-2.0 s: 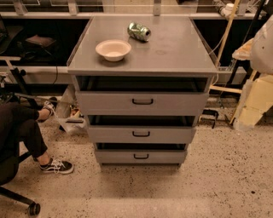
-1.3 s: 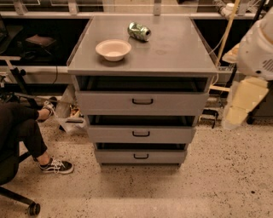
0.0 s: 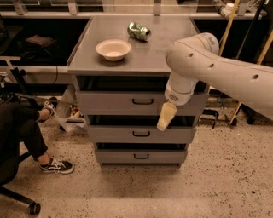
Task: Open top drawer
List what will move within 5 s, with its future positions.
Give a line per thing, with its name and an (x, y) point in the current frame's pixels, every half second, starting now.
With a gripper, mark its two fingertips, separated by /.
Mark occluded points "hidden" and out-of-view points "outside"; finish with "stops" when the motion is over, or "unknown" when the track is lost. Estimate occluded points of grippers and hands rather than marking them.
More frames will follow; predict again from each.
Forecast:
robot gripper: (160, 129)/(169, 84) (160, 128)/(168, 83) (162, 123)/(168, 78) (163, 119)/(168, 75) (162, 116)/(169, 75) (161, 113)/(170, 76) (161, 111)/(171, 76) (160, 112)/(169, 78) (154, 116)/(163, 85) stops

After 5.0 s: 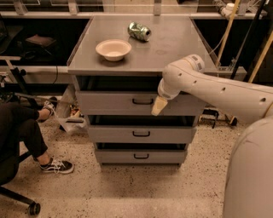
robot gripper: (154, 115)/(162, 84) (159, 120)/(167, 90) (160, 115)/(165, 97) (161, 110)/(164, 105) (162, 111)/(164, 105) (163, 112)/(165, 106) (163, 113)/(165, 108) (164, 113)/(166, 108) (165, 115)/(168, 109) stops

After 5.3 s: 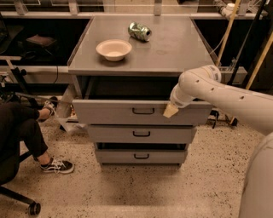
grey top drawer: (142, 97) (142, 97) (142, 98) (142, 99) (142, 100) (142, 100) (142, 101) (142, 102) (142, 103) stops
robot gripper: (165, 116)/(168, 111) (165, 117)/(168, 112) (166, 118)/(168, 113) (166, 120)/(169, 115) (166, 121)/(169, 116) (166, 123)/(169, 117) (167, 124)/(169, 118) (167, 126)/(170, 120) (168, 126)/(170, 121) (168, 128)/(171, 122) (168, 130)/(171, 124)

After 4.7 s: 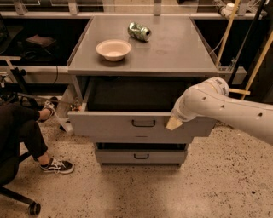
grey top drawer: (142, 103) (142, 105) (142, 106) (142, 106) (142, 107) (143, 108) (143, 109) (143, 110) stops
robot gripper: (168, 128)/(171, 122) (169, 131)/(171, 125) (169, 132)/(172, 126) (170, 133)/(172, 127) (170, 135)/(172, 129) (170, 137)/(173, 130) (171, 138)/(173, 132) (171, 140)/(174, 133) (171, 141)/(174, 135) stops

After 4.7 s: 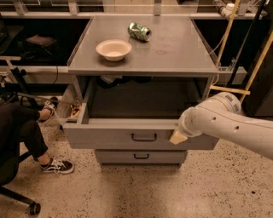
grey top drawer: (143, 111) (143, 112) (143, 112) (143, 114) (143, 115) (143, 116) (143, 116) (143, 117) stops
robot gripper: (171, 142)/(174, 135) (172, 143)/(174, 137) (172, 145)/(175, 138) (173, 147)/(175, 140) (173, 150)/(176, 142) (173, 151)/(176, 144) (173, 152)/(176, 144) (174, 153)/(176, 146) (174, 156)/(177, 148) stops

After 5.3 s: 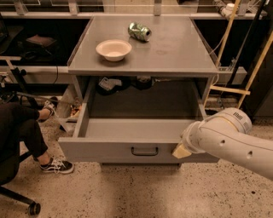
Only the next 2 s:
robot gripper: (174, 155)/(177, 148) (175, 156)/(181, 140) (173, 163)/(192, 123) (183, 170)/(203, 129) (200, 189)/(223, 149)

